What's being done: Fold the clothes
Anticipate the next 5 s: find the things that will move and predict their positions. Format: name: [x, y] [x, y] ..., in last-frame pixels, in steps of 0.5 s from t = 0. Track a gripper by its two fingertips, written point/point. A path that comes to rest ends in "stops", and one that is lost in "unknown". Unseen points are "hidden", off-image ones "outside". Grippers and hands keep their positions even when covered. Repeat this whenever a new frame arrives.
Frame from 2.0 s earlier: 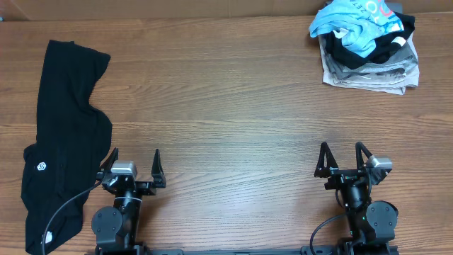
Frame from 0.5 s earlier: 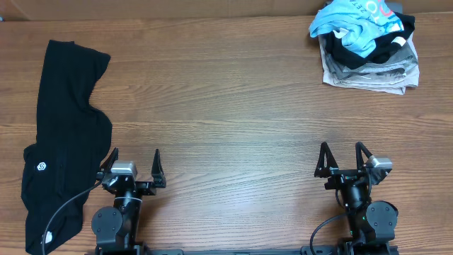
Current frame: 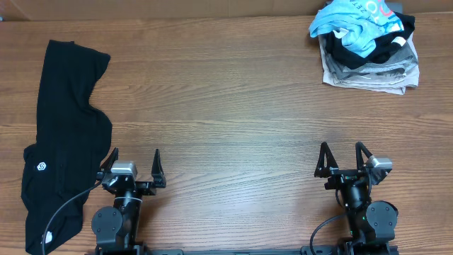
black shirt with white logo: [64, 142] [64, 142] [64, 142] [64, 142] [64, 142] [64, 142] [64, 142] [64, 142] [64, 142] [72, 137] [109, 115]
robot's left gripper: [117, 149]/[155, 149] [117, 149]/[155, 149] [117, 149]/[155, 149] [117, 149]/[155, 149] [119, 148]/[157, 149] [109, 138]/[151, 140] [100, 108]/[143, 105] [93, 116]/[130, 107] [92, 141]/[120, 133] [96, 144]/[106, 142] [129, 106]/[129, 106]
robot's right gripper: [324, 144]/[357, 143] [324, 144]/[357, 143] [324, 144]/[357, 143] [324, 144]/[357, 143] [324, 144]/[357, 143] [322, 145]/[356, 141] [334, 127]/[374, 126] [304, 97]/[336, 98] [295, 102]/[325, 105] [297, 102]/[323, 105] [302, 99]/[322, 102]

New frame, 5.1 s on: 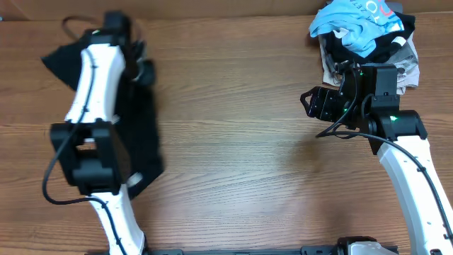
black shirt with white logo: [116, 110] [208, 92] [208, 88] [208, 88] [208, 88] [208, 86] [216, 104] [250, 118] [241, 112] [229, 120] [229, 120]
robot's left gripper: [149, 85]/[149, 84] [214, 52]/[234, 57] [165, 40]/[189, 41] [133, 42]/[158, 41] [145, 48]/[170, 49] [148, 54]/[154, 55] [112, 53]/[131, 55] [95, 54]/[120, 57] [73, 35]/[102, 35] [60, 28]/[91, 26] [87, 24]/[118, 24]
robot's right gripper: [302, 99]/[323, 103] [295, 102]/[319, 107] [227, 132]/[248, 127] [229, 143]/[250, 133] [241, 144]/[245, 142] [240, 125]/[240, 124] [253, 91]/[253, 91] [279, 74]/[279, 74] [202, 60]/[202, 60] [149, 145]/[164, 136] [266, 74]/[290, 76]

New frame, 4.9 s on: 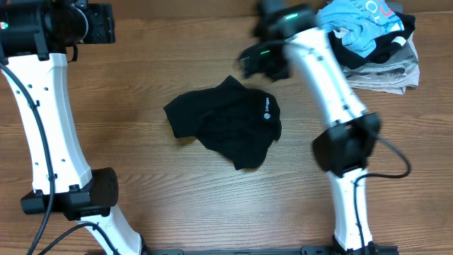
black shirt with white logo: [229, 120] [229, 120] [231, 116] [234, 100] [228, 99] [226, 98] [219, 92] [195, 75] [180, 74] [176, 80] [169, 82]
robot's left gripper: [83, 24]/[113, 23] [111, 30]/[139, 31] [115, 31]/[140, 32] [107, 24]/[136, 25] [162, 34]/[184, 50] [222, 43]/[231, 59] [219, 47]/[219, 48] [184, 18]/[184, 18] [167, 11]/[167, 12] [154, 20]/[154, 20] [157, 29]/[157, 29]
robot's right gripper: [245, 78]/[270, 78] [267, 93]/[285, 94] [271, 92]/[271, 92] [251, 39]/[251, 39] [225, 45]/[226, 45] [225, 46]/[225, 46] [230, 42]/[233, 40] [240, 43]/[261, 39] [216, 66]/[235, 61] [200, 80]/[215, 69] [171, 101]/[186, 91]

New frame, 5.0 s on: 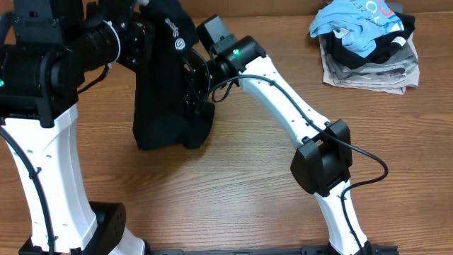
black shirt with white logo: [169, 82] [166, 92] [163, 100] [160, 108] [166, 112] [171, 117] [174, 111] [177, 92] [180, 73] [196, 54] [207, 80]
robot's left gripper: [157, 29]/[157, 29] [147, 53]/[147, 53] [118, 51]/[118, 51] [123, 52]/[123, 52] [126, 53]/[126, 53] [137, 56]/[137, 56] [135, 58]/[135, 58] [133, 58]/[133, 58] [122, 41]/[122, 41] [79, 0]/[79, 0] [108, 27]/[109, 27]
robot's right gripper: [171, 101]/[186, 91] [179, 110]/[194, 105] [191, 99]/[208, 96] [183, 103]/[203, 99] [204, 127]/[213, 127] [279, 105]/[285, 107] [209, 114]/[225, 115] [203, 114]/[207, 115] [240, 92]/[241, 92] [325, 34]/[325, 34] [332, 68]/[333, 68]

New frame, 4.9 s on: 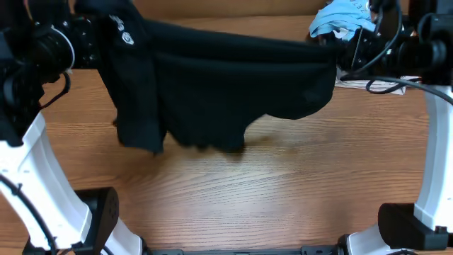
black shirt with white logo: [205, 78] [214, 89] [209, 93] [216, 84] [238, 59] [346, 141] [389, 172] [389, 172] [388, 170] [386, 168] [354, 148]
robot's left gripper: [101, 27]/[101, 27] [148, 33]/[148, 33] [158, 36]/[158, 36] [153, 31]/[153, 31] [98, 21]/[103, 22] [20, 80]/[21, 80] [141, 50]/[154, 57] [264, 66]/[270, 75] [341, 115]/[344, 136] [367, 133]/[365, 156] [243, 54]/[252, 61]
robot's right gripper: [335, 61]/[335, 61] [324, 92]/[324, 92] [318, 110]/[318, 110] [325, 89]/[325, 89] [408, 57]/[408, 57] outside [437, 97]/[437, 97] [435, 91]/[435, 91] [431, 85]/[431, 86] [427, 83]/[428, 83] [356, 50]/[356, 50]

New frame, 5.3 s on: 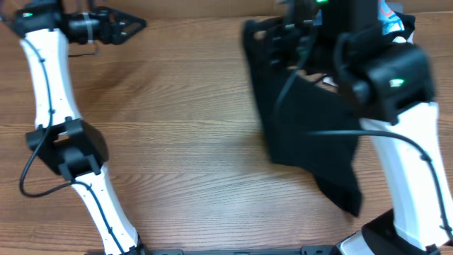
black shirt with white logo: [307, 122] [235, 111] [233, 112] [243, 117] [248, 118] [252, 119] [252, 119] [252, 119] [251, 118] [246, 114] [243, 111]
robot's left gripper: [136, 18]/[146, 22] [130, 14]/[140, 18] [145, 38]/[153, 41] [179, 57]/[193, 65] [151, 98]/[178, 105] [175, 144]/[199, 147] [178, 155]/[199, 156] [190, 153]/[198, 154] [186, 138]/[186, 138] [179, 78]/[179, 78] [176, 74]/[176, 74]
robot's right gripper: [245, 37]/[245, 37] [254, 22]/[254, 22] [320, 45]/[320, 45] [338, 43]/[338, 43] [342, 43]/[344, 44] [341, 43]/[344, 43] [340, 42]/[345, 44] [338, 42]/[347, 44] [333, 46]/[347, 49] [319, 77]/[334, 80] [320, 116]/[334, 120]

